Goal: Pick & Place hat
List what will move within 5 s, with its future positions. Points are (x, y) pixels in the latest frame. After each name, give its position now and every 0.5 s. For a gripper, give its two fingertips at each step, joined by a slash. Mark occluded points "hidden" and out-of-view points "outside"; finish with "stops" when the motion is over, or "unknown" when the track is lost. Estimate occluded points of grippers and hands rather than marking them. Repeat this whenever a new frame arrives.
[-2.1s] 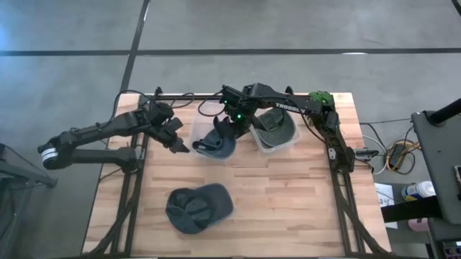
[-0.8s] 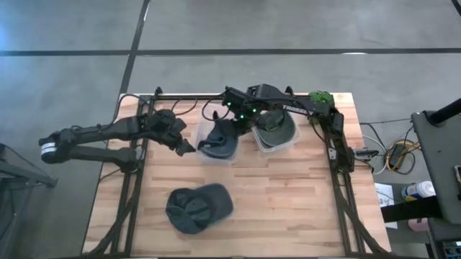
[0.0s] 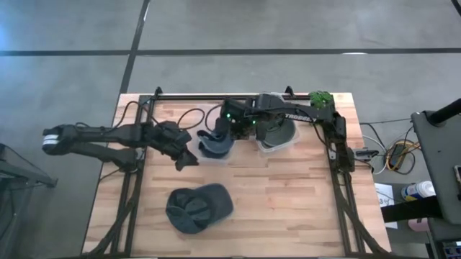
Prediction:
robot's left gripper: (196, 160)/(198, 164) (208, 164)/(209, 168) (205, 164)/(206, 168) (202, 137)/(204, 142) (201, 121)/(205, 126) (211, 124)/(214, 128) (221, 126)/(225, 130) (221, 123)/(224, 127) (222, 121)/(225, 125) (222, 120)/(225, 125) (220, 116)/(223, 120)
robot's right gripper: (232, 139)/(233, 139) (226, 146)/(226, 146) (227, 138)/(227, 138) (224, 130)/(228, 130) (227, 118)/(231, 117) (224, 123)/(226, 122) (227, 122)/(229, 121) (234, 118)/(236, 117) (230, 130)/(232, 129) (228, 131)/(229, 130) (228, 127)/(229, 126)

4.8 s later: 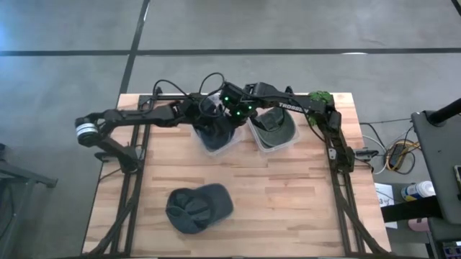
robot's left gripper: (221, 118)/(225, 123) (215, 116)/(219, 121) (206, 120)/(209, 125) (196, 124)/(199, 129) (186, 127)/(189, 132) (178, 133)/(181, 138) (177, 140)/(180, 144) (184, 142)/(188, 144) (179, 157)/(184, 158) (171, 173)/(176, 175) (176, 181)/(179, 185)
robot's right gripper: (228, 130)/(229, 129) (232, 129)/(233, 128) (233, 126)/(234, 125) (232, 125)/(236, 123) (231, 134)/(236, 131) (232, 158)/(238, 154) (243, 185)/(248, 180) (268, 192)/(270, 186) (286, 188)/(288, 182) (271, 199)/(274, 194) (250, 200)/(253, 197)

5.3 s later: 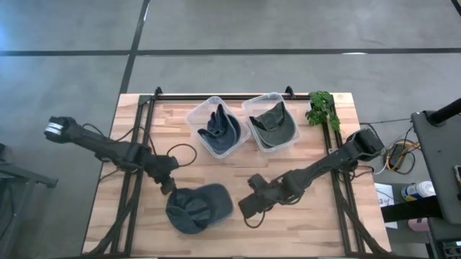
slate blue baseball cap: (199, 208) (198, 209) (198, 209) (197, 209) (196, 208) (192, 203) (192, 198) (197, 185) (200, 167) (203, 160) (205, 154)
robot's left gripper: (174, 186)/(176, 190) (171, 193)/(172, 199) (174, 196)/(175, 201) (178, 195)/(179, 201) (159, 208)/(159, 214) (158, 213)/(159, 219) (164, 212)/(165, 218) (168, 193)/(170, 200) (174, 168)/(175, 176) (168, 142)/(170, 151) (167, 140)/(169, 148)
robot's right gripper: (246, 204)/(249, 202) (232, 221)/(235, 219) (238, 216)/(237, 212) (233, 214)/(229, 208) (228, 216)/(224, 208) (224, 203)/(223, 200) (221, 203)/(221, 202) (229, 191)/(229, 191) (235, 184)/(235, 184) (234, 173)/(234, 173) (237, 172)/(237, 172)

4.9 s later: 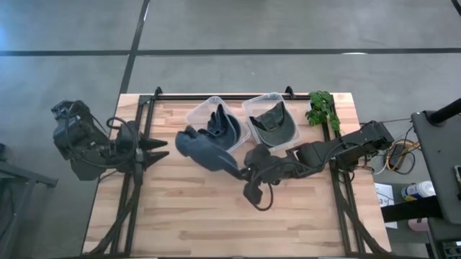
slate blue baseball cap: (206, 153) (202, 158) (198, 163) (199, 180) (201, 197) (202, 209) (206, 202) (207, 195) (202, 192) (200, 200) (199, 196)
robot's left gripper: (167, 144)/(169, 152) (164, 133)/(167, 141) (169, 141)/(173, 149) (196, 173)/(196, 182) (200, 203)/(197, 211) (204, 216)/(202, 223) (208, 211)/(207, 219) (196, 204)/(197, 212) (192, 207)/(193, 214) (204, 203)/(204, 211) (202, 213)/(202, 221)
robot's right gripper: (235, 175)/(235, 175) (238, 161)/(238, 161) (230, 181)/(230, 181) (229, 192)/(229, 192) (227, 191)/(227, 191) (230, 206)/(230, 206) (222, 195)/(222, 195) (228, 190)/(228, 190) (221, 193)/(221, 193) (218, 197)/(218, 197) (220, 185)/(220, 185)

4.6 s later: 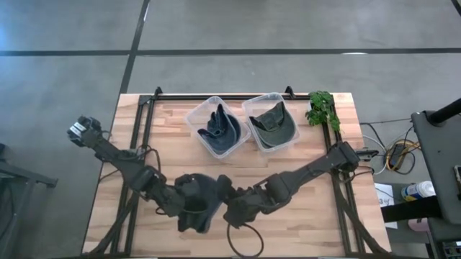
slate blue baseball cap: (200, 201) (199, 194) (198, 178) (207, 151) (221, 127) (222, 124) (220, 127) (219, 127) (218, 128) stops
robot's left gripper: (202, 206)/(203, 214) (201, 212)/(201, 220) (195, 200)/(196, 208) (186, 172)/(188, 180) (185, 157)/(189, 165) (184, 152)/(188, 160) (184, 129)/(188, 136) (186, 129)/(190, 136) (186, 131)/(191, 138) (199, 134)/(202, 142) (201, 128)/(204, 135)
robot's right gripper: (218, 196)/(218, 196) (221, 185)/(221, 184) (224, 185)/(223, 185) (230, 152)/(230, 152) (236, 134)/(236, 133) (234, 134)/(234, 134) (229, 138)/(229, 138) (228, 137)/(228, 132) (230, 142)/(231, 134) (245, 130)/(247, 121) (244, 132)/(247, 123)

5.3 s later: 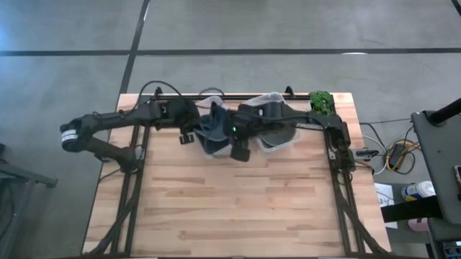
robot's left gripper: (193, 119)/(194, 126) (187, 105)/(190, 112) (177, 122)/(181, 127) (191, 141)/(194, 145) (195, 140)/(198, 144) (187, 132)/(191, 137) (191, 131)/(195, 136) (196, 130)/(199, 135) (195, 131)/(198, 136) (182, 134)/(186, 138) (189, 127)/(193, 132)
robot's right gripper: (234, 139)/(235, 131) (226, 117)/(231, 113) (225, 121)/(230, 119) (224, 123)/(224, 123) (224, 130)/(224, 130) (229, 130)/(231, 129) (230, 123)/(233, 120) (228, 124)/(231, 121) (229, 124)/(232, 121) (246, 123)/(248, 120) (259, 115)/(261, 113)

